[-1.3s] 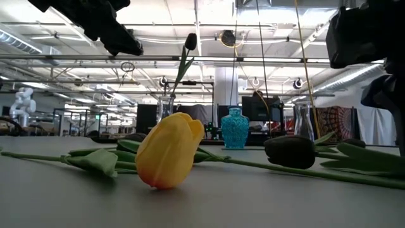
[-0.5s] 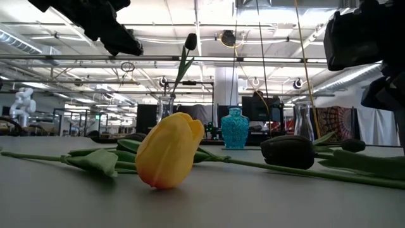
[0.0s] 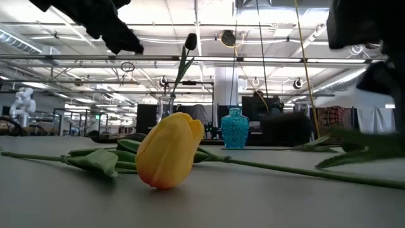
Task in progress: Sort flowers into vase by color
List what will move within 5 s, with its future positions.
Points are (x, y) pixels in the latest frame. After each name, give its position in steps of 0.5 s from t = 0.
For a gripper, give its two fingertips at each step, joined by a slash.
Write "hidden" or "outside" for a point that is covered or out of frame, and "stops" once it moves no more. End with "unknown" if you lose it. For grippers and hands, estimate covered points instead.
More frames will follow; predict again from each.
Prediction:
black tulip with green stem: (359, 141) (318, 100) (277, 59) (235, 18) (230, 27) (253, 31) (235, 31) (213, 30) (206, 27) (207, 27) (209, 29)
robot's left gripper: (142, 49)/(138, 42) (154, 31)/(150, 23) (164, 1)/outside outside outside outside outside outside outside outside outside
robot's right gripper: outside/(404, 151) (301, 41)/(301, 41) outside outside outside outside outside outside outside outside outside

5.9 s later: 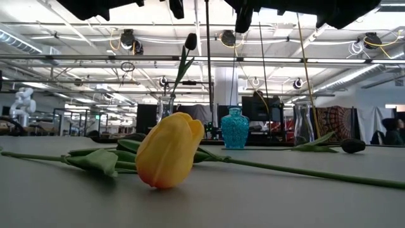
black tulip with green stem: (208, 29) (197, 28) (179, 27) (141, 24) (142, 22) (155, 31) (165, 39) (164, 45) (165, 54) (165, 70) (160, 76)
robot's left gripper: outside outside outside outside outside (163, 11)/(164, 10) (168, 15)/(168, 14) (168, 20)/(169, 19) (167, 29)/(170, 25) (164, 41)/(167, 37) (157, 58)/(160, 55)

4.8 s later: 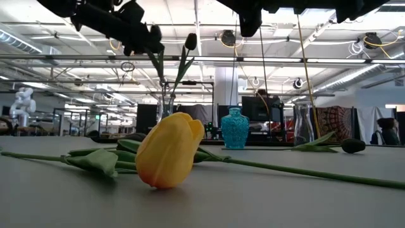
black tulip with green stem: (235, 161) (235, 161) (235, 161) (235, 161) (235, 161) (235, 161) (235, 161) (235, 161) (235, 161) (235, 159) (234, 151)
robot's left gripper: (160, 51)/(163, 48) (154, 54)/(156, 51) (132, 55)/(134, 52) (107, 72)/(108, 68) (110, 59)/(108, 52) (114, 17)/(107, 3) (106, 9)/outside (109, 18)/(100, 4) (116, 16)/(107, 2) stops
robot's right gripper: outside outside outside outside/(210, 3) (229, 7)/(225, 25) (209, 64)/(209, 78) (194, 117)/(200, 121) (201, 133)/(208, 136) (203, 162)/(209, 162) (205, 164)/(208, 164) (205, 164)/(206, 164)

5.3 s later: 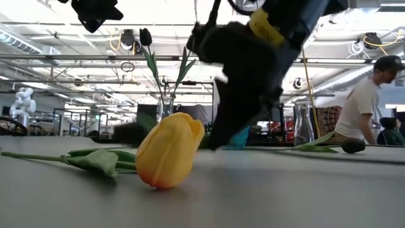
black tulip with green stem: (233, 147) (249, 64) (298, 33) (356, 16) (328, 47) (298, 42) (264, 34) (229, 32) (211, 25) (214, 23) (215, 23)
robot's left gripper: (122, 17)/(115, 4) (125, 11)/outside (125, 11)/outside (126, 11)/outside (134, 3)/outside outside outside outside outside outside outside
robot's right gripper: (212, 145)/(212, 145) (227, 61)/(227, 61) (267, 4)/(267, 4) outside (313, 42)/(313, 42) outside outside outside outside outside outside

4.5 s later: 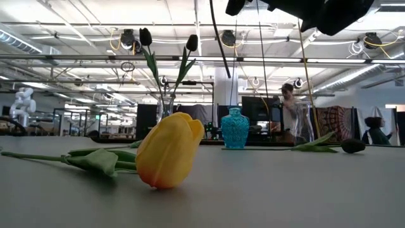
black tulip with green stem: (214, 23) (215, 23) (215, 25) (215, 25) (210, 24) (180, 21) (148, 19) (130, 18) (117, 18) (124, 20) (143, 32)
robot's left gripper: outside outside outside outside outside outside outside outside outside outside (150, 16)/(150, 16)
robot's right gripper: outside outside outside outside outside outside outside/(196, 3) outside/(196, 4) outside/(197, 9) stops

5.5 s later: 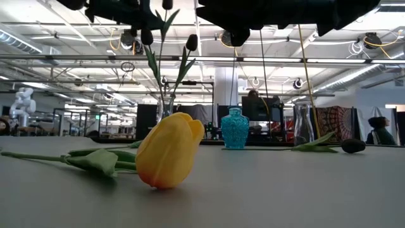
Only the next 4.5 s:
black tulip with green stem: (162, 44) (165, 43) (165, 44) (164, 44) (164, 44) (164, 45) (166, 59) (166, 66) (166, 68) (168, 87)
robot's left gripper: (166, 25)/(166, 25) (168, 19)/(168, 19) (169, 20)/(169, 20) (169, 22)/(169, 22) (168, 23)/(169, 22) (168, 23)/(169, 22) (167, 27)/(169, 24) (166, 32)/(168, 30) (166, 34)/(168, 31) (158, 33)/(161, 29)

